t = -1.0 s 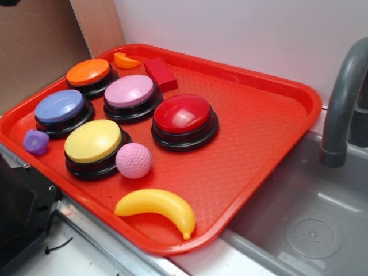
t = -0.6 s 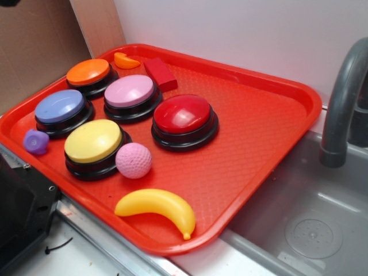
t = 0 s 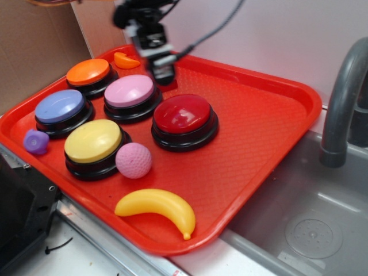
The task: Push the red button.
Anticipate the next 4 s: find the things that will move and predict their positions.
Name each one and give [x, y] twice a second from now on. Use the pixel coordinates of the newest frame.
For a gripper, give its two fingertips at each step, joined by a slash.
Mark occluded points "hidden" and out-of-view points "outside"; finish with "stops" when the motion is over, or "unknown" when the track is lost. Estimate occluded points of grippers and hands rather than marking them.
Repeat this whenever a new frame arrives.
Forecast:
robot's right gripper: [152, 58]/[165, 73] [192, 87]/[206, 112] [198, 95]/[211, 123] [193, 89]/[206, 118] [197, 103]/[210, 129] [177, 99]/[189, 128] [173, 73]/[182, 104] [158, 63]/[170, 91] [152, 50]/[164, 78]

